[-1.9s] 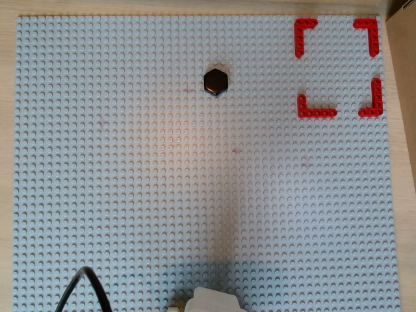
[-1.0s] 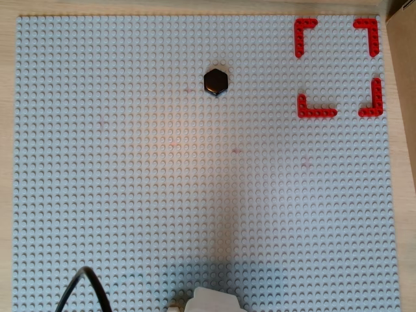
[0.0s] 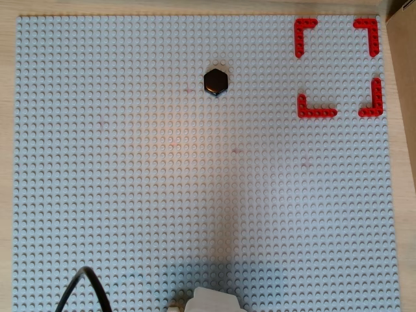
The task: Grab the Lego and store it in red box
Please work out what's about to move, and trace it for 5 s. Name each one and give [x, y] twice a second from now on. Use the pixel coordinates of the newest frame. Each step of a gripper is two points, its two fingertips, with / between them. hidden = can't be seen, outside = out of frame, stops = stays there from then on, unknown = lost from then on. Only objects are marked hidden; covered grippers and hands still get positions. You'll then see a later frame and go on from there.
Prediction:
white robot gripper: outside outside outside [196, 231]/[262, 229] [166, 150]/[226, 144] [157, 93]/[207, 86] [170, 79]/[212, 73] [193, 81]/[229, 80] [204, 82]/[235, 83] [204, 83]/[229, 83] [203, 78]/[229, 78]

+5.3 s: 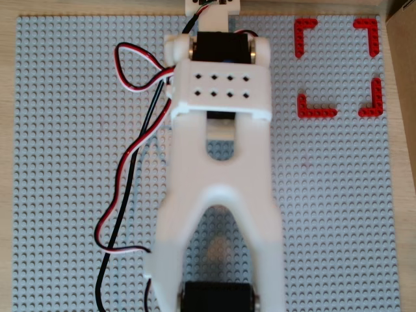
black hexagonal Lego piece: hidden hidden hidden [338, 45] hidden hidden hidden hidden hidden [331, 73] [331, 73]
white robot gripper: [203, 74]/[229, 74] [254, 68]/[287, 72] [293, 72]/[333, 80] [322, 44]/[356, 53] [327, 57]/[355, 66] [323, 63]/[349, 72] [318, 70]/[344, 78] [304, 70]/[347, 81] [288, 70]/[344, 83] [231, 198]/[263, 207] [217, 264]/[235, 270]

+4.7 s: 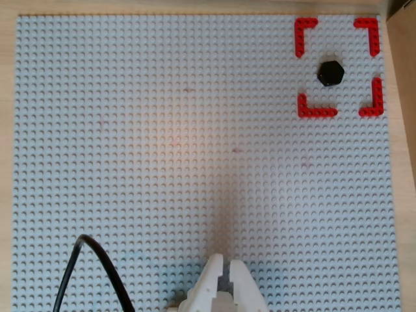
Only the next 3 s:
white robot gripper: [218, 255]/[236, 261] [216, 270]/[234, 276] outside outside outside outside outside

